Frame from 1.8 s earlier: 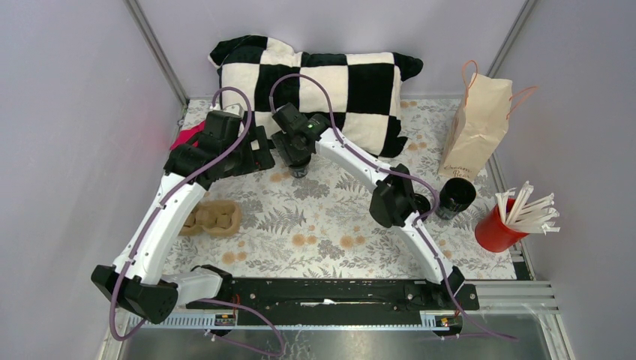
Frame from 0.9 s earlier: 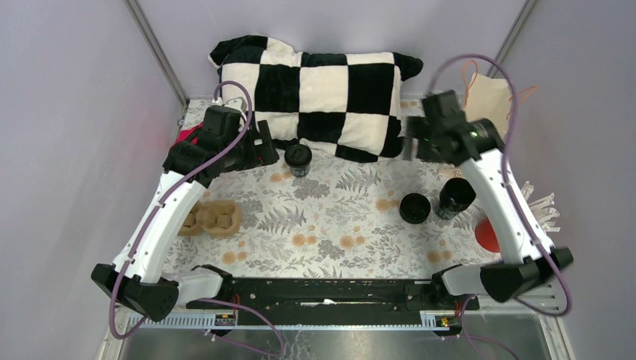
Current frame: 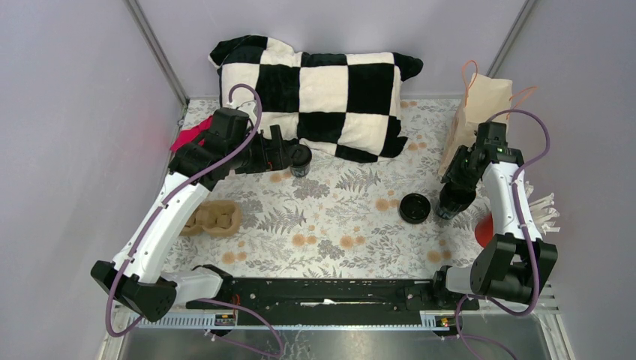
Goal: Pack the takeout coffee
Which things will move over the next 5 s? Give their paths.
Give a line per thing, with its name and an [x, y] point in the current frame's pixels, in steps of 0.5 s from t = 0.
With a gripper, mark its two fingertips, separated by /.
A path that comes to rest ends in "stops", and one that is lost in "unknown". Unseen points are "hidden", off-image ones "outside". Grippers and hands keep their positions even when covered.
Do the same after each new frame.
stack of black cups: [454, 198] [454, 198] [456, 198] [456, 198] [462, 199] [468, 200] [479, 189] [478, 187] [475, 190] stops
single dark translucent cup: [456, 194] [456, 194] [458, 194] [459, 191] [462, 184] [465, 176] [384, 184] [344, 196] [335, 199] stops
robot's right gripper: [442, 181]/[451, 186] [445, 182]/[449, 185] [447, 184]/[447, 184] [449, 183]/[450, 183] [462, 174]/[463, 175] [456, 162]/[457, 163] [373, 173]/[373, 173] [318, 195]/[335, 191] [416, 148]/[446, 159] [455, 182]/[477, 201] [461, 180]/[478, 200]

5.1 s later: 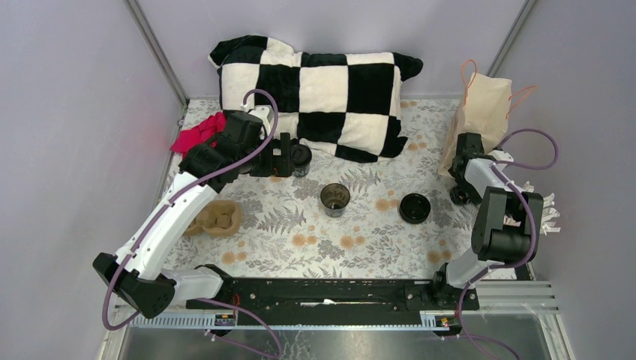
stack of black cups: [474, 191] [474, 192] [474, 196] [473, 185] [471, 168] [444, 159] [379, 169] [362, 170] [359, 170] [363, 167] [379, 155]
robot's left gripper: [263, 166]/[293, 167] [263, 169]/[293, 170] [263, 169]/[293, 170] [263, 172]/[293, 174] [266, 178]/[295, 179] [294, 172]/[319, 168] [323, 162]/[332, 138] [335, 169]/[344, 146] [350, 178]/[355, 169] [352, 174]/[353, 173] [370, 152]/[372, 152]
robot's right gripper: [463, 180]/[480, 201] [470, 180]/[485, 201] [470, 184]/[485, 203] [476, 177]/[494, 195] [475, 156]/[499, 171] [428, 153]/[456, 148] [366, 180]/[382, 161] [353, 182]/[366, 161] [351, 182]/[364, 160] [357, 184]/[376, 163] [374, 177]/[403, 170]

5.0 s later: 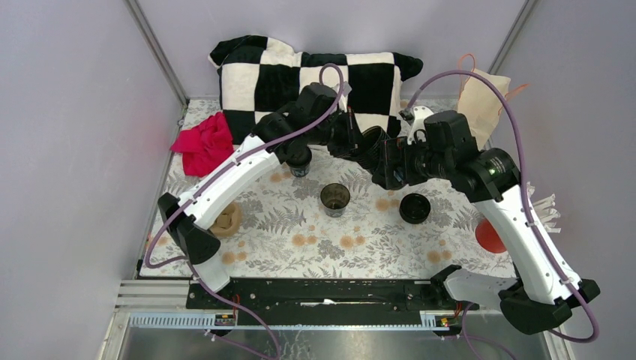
stack of black cups: [380, 154] [360, 167] [352, 160] [360, 158] [363, 161] [360, 167] [336, 177] [327, 173] [324, 169] [325, 170] [334, 180]
single dark translucent cup: [335, 199] [335, 199] [335, 199] [335, 199] [335, 199] [331, 201] [308, 213] stops
robot's left gripper: [370, 152]/[372, 152] [350, 167]/[351, 166] [340, 155]/[342, 155] [353, 146]/[355, 147] [350, 155]/[352, 155] [351, 157]/[359, 158] [307, 130]/[336, 123] [278, 156]/[303, 146] [264, 169]/[290, 160] [262, 173]/[289, 166] [288, 168]/[310, 163]
robot's right gripper: [374, 176]/[403, 169] [373, 189]/[396, 169] [365, 146]/[391, 147] [369, 144]/[394, 152] [368, 160]/[384, 165] [375, 165]/[383, 167] [386, 166]/[386, 166] [337, 174]/[358, 178] [315, 176]/[335, 162] [318, 177]/[332, 160] [333, 196]/[345, 179]

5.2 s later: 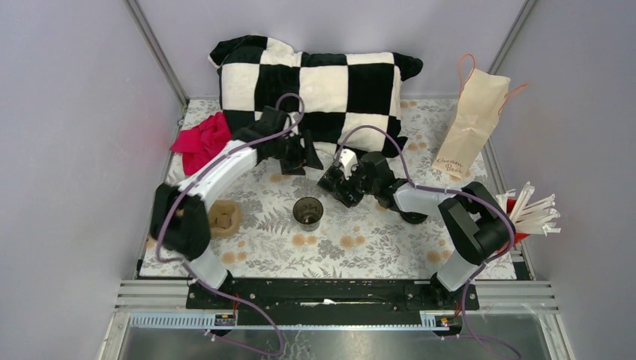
stack of black cups: [339, 185] [339, 185] [340, 185] [342, 185] [342, 186] [342, 186] [342, 186] [390, 183] [440, 180] [458, 185] [460, 185]
robot's left gripper: [307, 173]/[323, 167] [329, 173]/[339, 172] [349, 170]/[349, 170] [352, 186]/[358, 188] [340, 177]/[367, 185] [265, 158]/[298, 157] [264, 166]/[297, 166] [263, 163]/[296, 164] [261, 160]/[294, 162] [262, 159]/[294, 161] [267, 166]/[299, 168]
robot's right gripper: [335, 196]/[347, 179] [335, 196]/[347, 180] [339, 192]/[356, 174] [384, 194]/[412, 189] [399, 186]/[430, 192] [357, 167]/[385, 169] [353, 177]/[363, 177] [369, 171]/[369, 171] [457, 184]/[457, 184] [470, 188]/[475, 192] [469, 168]/[493, 182]

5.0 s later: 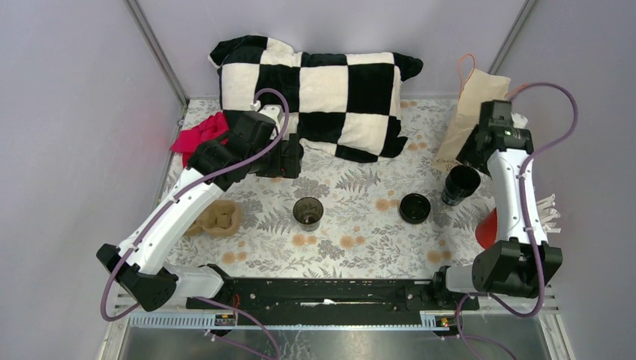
robot's right gripper: [467, 164]/[492, 177] [386, 204]/[406, 205] [391, 208]/[406, 209] [395, 203]/[405, 202] [398, 207]/[405, 207] [402, 207]/[404, 207] [401, 207]/[405, 206] [404, 206]/[405, 206] stops

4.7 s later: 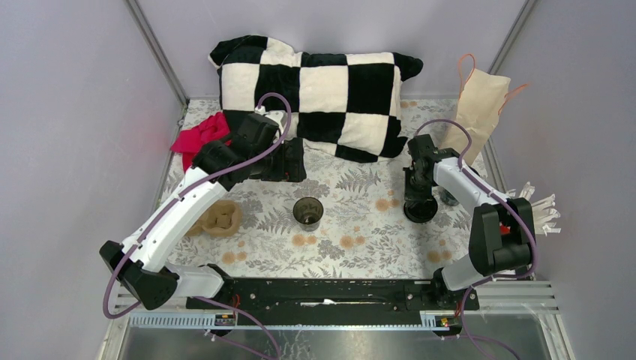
black plastic lid: [421, 206] [404, 201] [363, 188] [322, 151] [310, 131] [314, 126] [315, 123] [310, 127] [307, 130] stops
robot's left gripper: [274, 174]/[305, 175] [275, 174]/[305, 175] [277, 188]/[307, 189] [287, 145]/[311, 143] [288, 131]/[304, 118] [297, 134]/[309, 120] [303, 131]/[311, 118] [297, 132]/[305, 121] stops
robot's right gripper: [408, 206]/[409, 206] [407, 206]/[408, 206] [378, 187]/[379, 187] [316, 128]/[316, 128] [312, 120]/[311, 120] [313, 117]/[313, 118] [315, 114]/[314, 115] [312, 117]/[311, 117] [309, 120]/[308, 120] stops

